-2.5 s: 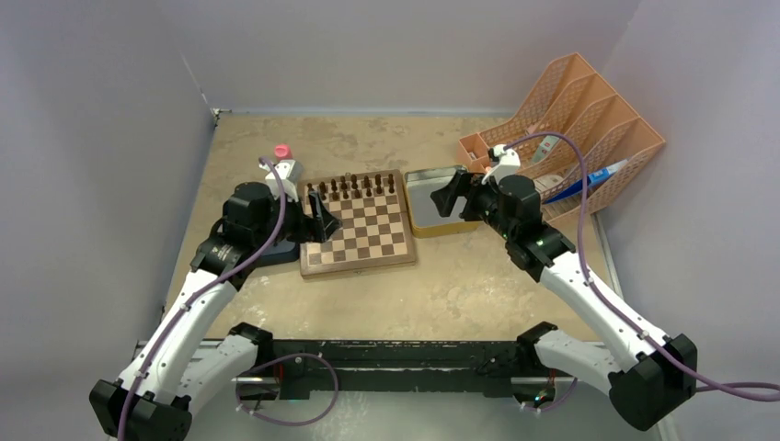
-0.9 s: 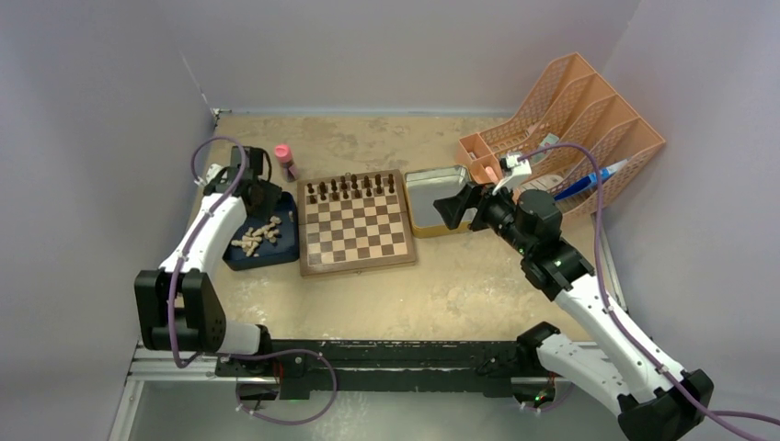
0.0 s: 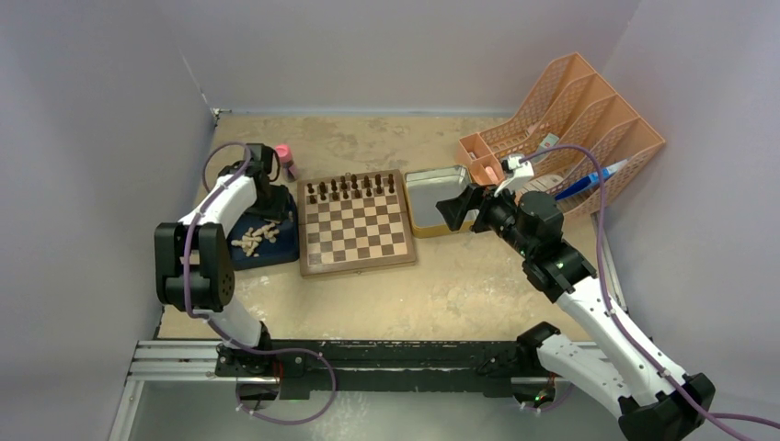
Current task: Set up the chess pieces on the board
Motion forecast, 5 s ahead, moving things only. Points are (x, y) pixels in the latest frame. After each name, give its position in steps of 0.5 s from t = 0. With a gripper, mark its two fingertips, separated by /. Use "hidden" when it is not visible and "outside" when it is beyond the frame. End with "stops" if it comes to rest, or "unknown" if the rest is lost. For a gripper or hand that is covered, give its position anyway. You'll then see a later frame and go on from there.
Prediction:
light wooden chess piece: (275, 220) (275, 220) (275, 220) (276, 220) (279, 216) (287, 198) (337, 202) (373, 217) (384, 224) (384, 230) (378, 240)
robot's left gripper: (284, 216)/(286, 205) (284, 216)/(286, 205) (287, 218)/(288, 208) (288, 219)/(289, 212) (282, 216)/(282, 213) (279, 189)/(282, 187) (336, 188)/(339, 188) (375, 214)/(378, 215) (386, 219)/(388, 220) (386, 224)/(389, 226) (376, 238)/(378, 239)
robot's right gripper: (439, 202)/(469, 198) (439, 202)/(469, 197) (440, 201)/(471, 197) (441, 203)/(471, 198) (441, 203)/(472, 199) (441, 204)/(471, 199) (445, 205)/(474, 200) (450, 205)/(479, 199) (453, 207)/(483, 202) stops

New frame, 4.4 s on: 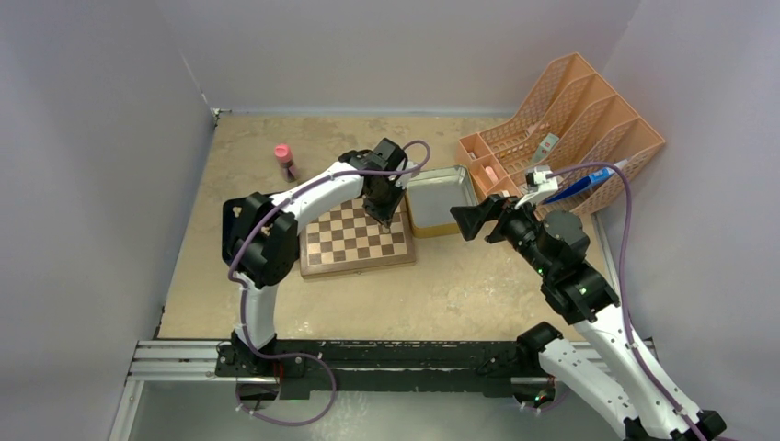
light wooden chess piece: (385, 229) (379, 238) (375, 247) stops
robot's left gripper: (386, 223)/(389, 225) (378, 235)/(380, 237) (377, 243)/(379, 244) (377, 245)/(380, 246) (373, 234)/(385, 242) (339, 199)/(353, 201) (264, 195)/(274, 188) (250, 221)/(258, 212) (258, 238)/(267, 230) (263, 238)/(271, 230) (269, 238)/(274, 233)

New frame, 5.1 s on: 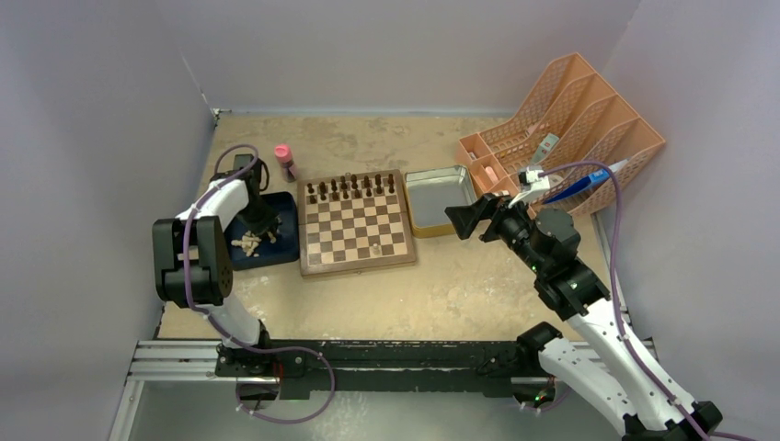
light wooden chess pawn: (272, 238) (277, 224) hidden hidden hidden (400, 249) stops
robot's left gripper: (269, 238)/(273, 235) (267, 227)/(271, 224) (284, 203)/(289, 202) (328, 217)/(333, 218) (386, 226)/(390, 228) (398, 246)/(402, 248) (399, 246)/(405, 249) (398, 245)/(404, 248) (399, 244)/(405, 248) (396, 238)/(411, 246) (372, 204)/(400, 212)
robot's right gripper: (448, 207)/(477, 202) (448, 208)/(477, 204) (446, 208)/(476, 204) (448, 209)/(478, 205) (458, 206)/(489, 203) (486, 201)/(517, 202) (488, 202)/(519, 203) (488, 202)/(519, 203) (488, 202)/(520, 203) (488, 202)/(519, 203) (482, 199)/(513, 201)

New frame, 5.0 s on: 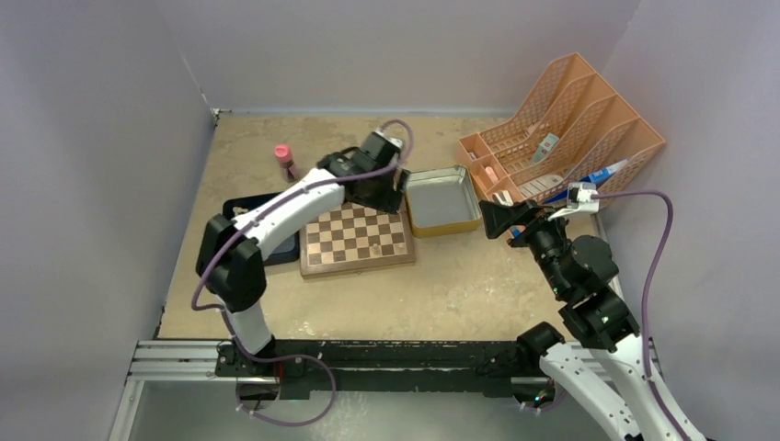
light wooden chess pawn: hidden (273, 233) (273, 233) (273, 233) (273, 233) (273, 233) (273, 228) (271, 216) hidden (313, 231) (313, 235)
robot's left gripper: (368, 201)/(396, 209) (290, 195)/(305, 188) (263, 229)/(273, 220) (262, 237)/(270, 231) (261, 234)/(268, 228) (262, 233)/(267, 230) (263, 233)/(266, 231) (269, 212)/(273, 210) (312, 217)/(316, 217) (316, 227)/(319, 227) (313, 232)/(316, 232)

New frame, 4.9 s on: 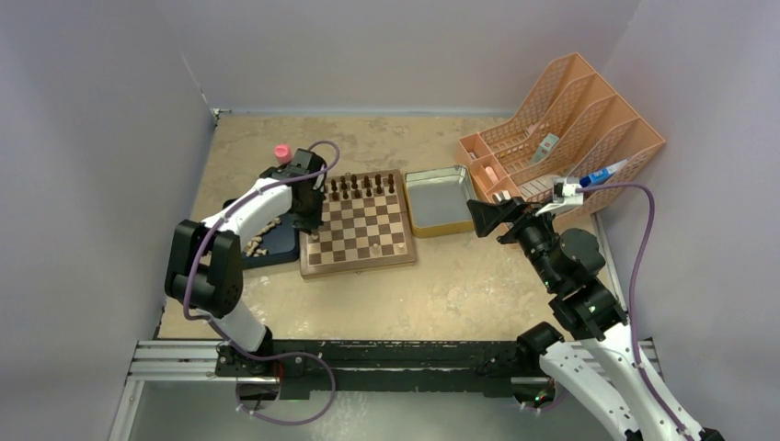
tall light wooden chess piece: (269, 219) (269, 219) (269, 219) (269, 219) (269, 219) (269, 219) (269, 219) (269, 220) (269, 222) (265, 211) (296, 201)
robot's left gripper: (313, 232)/(316, 232) (311, 233)/(318, 233) (309, 228)/(319, 228) (275, 210)/(283, 206) (256, 220)/(261, 214) (260, 226)/(266, 219) (263, 219)/(268, 212) (266, 222)/(272, 216) (268, 223)/(271, 219) (262, 211)/(265, 207) (276, 196)/(280, 193)

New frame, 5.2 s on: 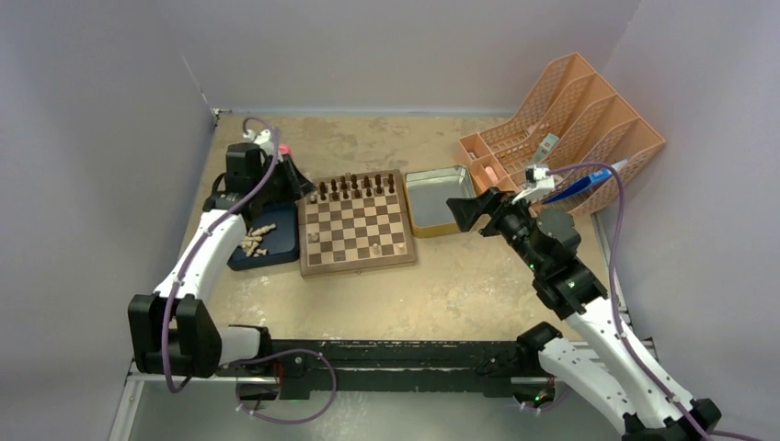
tall light wooden chess piece: (312, 196) (357, 212) (367, 222) (367, 223) (369, 224) (368, 224) (367, 224) (370, 223) (381, 215) (397, 221) (401, 231)
robot's left gripper: (310, 188)/(314, 187) (353, 208)/(357, 211) (367, 223)/(369, 227) (368, 224)/(370, 228) (367, 227)/(369, 232) (366, 226)/(368, 231) (366, 227)/(368, 231) (366, 226)/(368, 231) (362, 221)/(364, 225) (327, 205)/(332, 206) (313, 203)/(318, 203)
robot's right gripper: (449, 199)/(477, 197) (416, 197)/(428, 194) (375, 206)/(383, 202) (365, 213)/(372, 209) (369, 212)/(372, 210) (370, 212)/(376, 209) (368, 217)/(372, 215) (370, 219)/(372, 218) (384, 207)/(386, 206) (400, 209)/(403, 208) (395, 225)/(397, 225)

